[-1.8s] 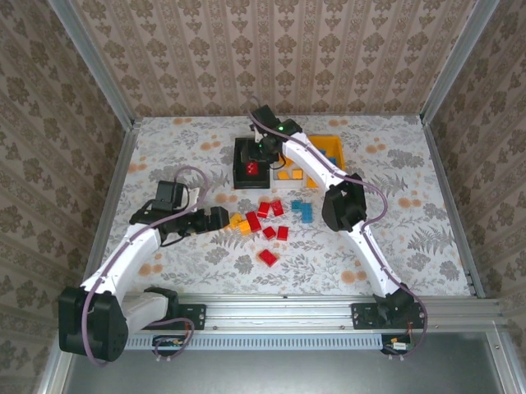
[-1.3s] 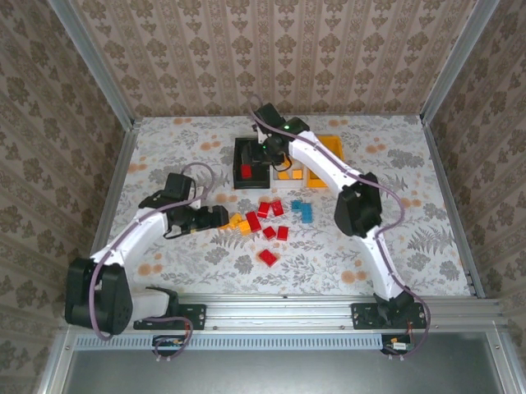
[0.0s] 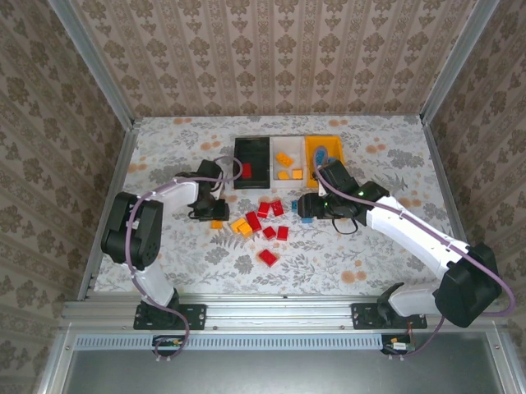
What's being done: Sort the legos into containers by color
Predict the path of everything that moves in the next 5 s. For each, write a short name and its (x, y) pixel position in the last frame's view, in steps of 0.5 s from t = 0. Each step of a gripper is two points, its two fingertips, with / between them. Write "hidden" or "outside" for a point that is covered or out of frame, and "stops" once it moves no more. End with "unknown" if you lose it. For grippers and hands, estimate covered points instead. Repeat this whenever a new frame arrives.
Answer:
orange lego brick: (216, 222) (231, 186) (264, 158) (289, 147) (286, 151) (282, 154) stops
long blue lego brick: (307, 213) (307, 213) (307, 213) (307, 213) (307, 213) (307, 213) (307, 213) (310, 208) (324, 182) (339, 156) (338, 156)
robot's left gripper: (215, 219)/(224, 219) (218, 211)/(226, 210) (270, 130)/(276, 129) (286, 151)/(295, 149) (276, 151)/(291, 149) (233, 184)/(253, 184) (207, 211)/(228, 210) (208, 216)/(229, 214) (209, 215)/(230, 213) (208, 218)/(229, 216) (208, 221)/(229, 218)
robot's right gripper: (302, 208)/(318, 208) (304, 207)/(320, 208) (326, 206)/(343, 209) (338, 216)/(355, 219) (333, 216)/(350, 219) (304, 217)/(323, 217) (296, 216)/(313, 213) (303, 215)/(313, 214) (317, 197)/(326, 197) (345, 142)/(354, 143) (331, 153)/(339, 154)

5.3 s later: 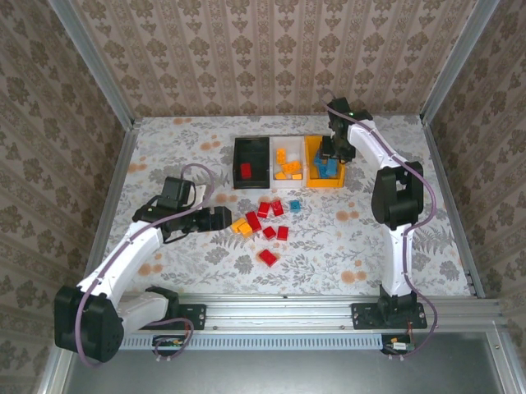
robot's right gripper: (325, 158)/(340, 159) (321, 153)/(338, 154) (299, 193)/(320, 191) (286, 214)/(304, 210) (288, 208)/(301, 205) (292, 206)/(300, 204) (294, 200)/(302, 199) (298, 158)/(307, 157) (322, 135)/(330, 135) (317, 149)/(329, 150) (314, 142)/(331, 144)

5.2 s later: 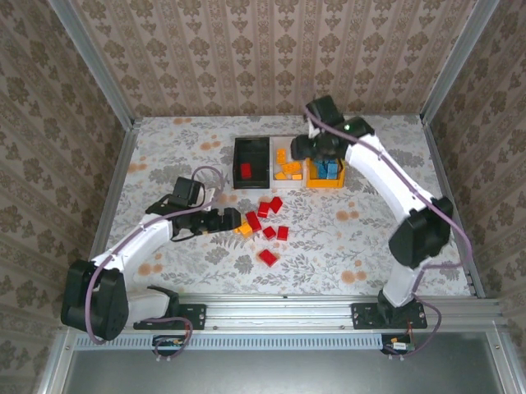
red lego brick: (268, 258) (268, 258) (268, 258) (270, 255) (271, 253) hidden (249, 159) (257, 161) stops
robot's right gripper: (297, 153)/(316, 152) (272, 251)/(287, 243) (264, 259)/(277, 250) (266, 255)/(274, 249) (261, 228)/(269, 224) (256, 139)/(264, 139) (244, 151)/(252, 151) (244, 151)/(258, 151) (242, 148)/(258, 148) (277, 211)/(296, 205) (276, 219)/(295, 218)

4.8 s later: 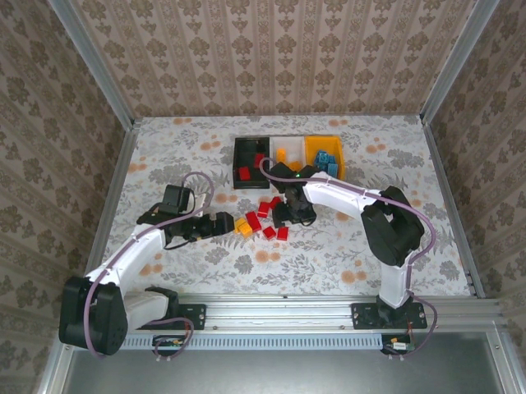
red lego brick: (283, 233) (283, 233) (283, 233) (291, 237) (282, 199) hidden (248, 159) stops
small red lego brick: (269, 233) (269, 233) (268, 234) (253, 243) stops
robot's left gripper: (211, 232)/(233, 226) (211, 232)/(233, 226) (211, 231)/(233, 226) (211, 231)/(233, 226) (211, 231)/(233, 226) (212, 233)/(234, 228) (212, 234)/(235, 230) (212, 235)/(235, 231) (219, 239)/(242, 237) (224, 223)/(245, 224) (219, 229)/(239, 232)
robot's right gripper: (281, 225)/(300, 222) (275, 222)/(294, 220) (275, 226)/(292, 225) (289, 234)/(297, 233) (280, 204)/(288, 203) (247, 149)/(255, 148) (246, 152)/(253, 151) (243, 151)/(254, 150) (249, 143)/(263, 142) (291, 210)/(306, 209) (283, 210)/(298, 209)

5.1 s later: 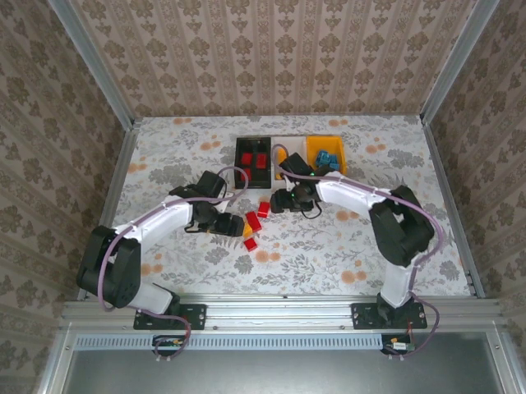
red lego brick: hidden hidden hidden (283, 204) (283, 204) (284, 204) hidden (250, 160) (251, 166) hidden (251, 167)
robot's left gripper: (219, 229)/(239, 232) (218, 227)/(238, 230) (218, 227)/(239, 230) (218, 225)/(239, 229) (218, 225)/(239, 229) (217, 225)/(239, 229) (212, 221)/(234, 223) (206, 223)/(229, 222) (209, 224)/(231, 223) (192, 218)/(214, 212) (180, 218)/(202, 209)
robot's right gripper: (276, 208)/(293, 207) (268, 204)/(285, 204) (273, 202)/(282, 202) (280, 198)/(288, 198) (277, 204)/(291, 203) (279, 202)/(286, 202) (255, 156)/(261, 156) (245, 151)/(251, 150) (245, 144)/(260, 143) (246, 201)/(263, 195) (236, 226)/(250, 218)

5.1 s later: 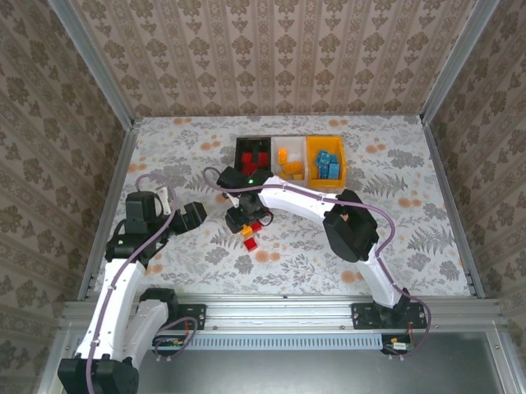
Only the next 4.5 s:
long red lego brick: (253, 221) (253, 222) (254, 223) hidden hidden (313, 218) hidden hidden hidden (312, 214)
orange lego brick: (245, 229) (247, 231) (247, 232) hidden hidden (302, 219) (304, 227) (303, 231) (299, 218) (291, 171)
robot's left gripper: (180, 218)/(202, 210) (181, 219)/(202, 210) (181, 219)/(203, 210) (181, 219)/(203, 210) (182, 218)/(203, 209) (183, 219)/(204, 209) (183, 218)/(204, 209) (183, 218)/(204, 209) (183, 218)/(205, 209) (198, 226)/(221, 219)
robot's right gripper: (236, 227)/(251, 219) (238, 231)/(252, 223) (243, 230)/(250, 226) (244, 211)/(252, 208) (272, 174)/(281, 173) (304, 220)/(312, 218) (299, 218)/(313, 217) (296, 229)/(309, 227) (298, 229)/(306, 228) (291, 161)/(299, 161)

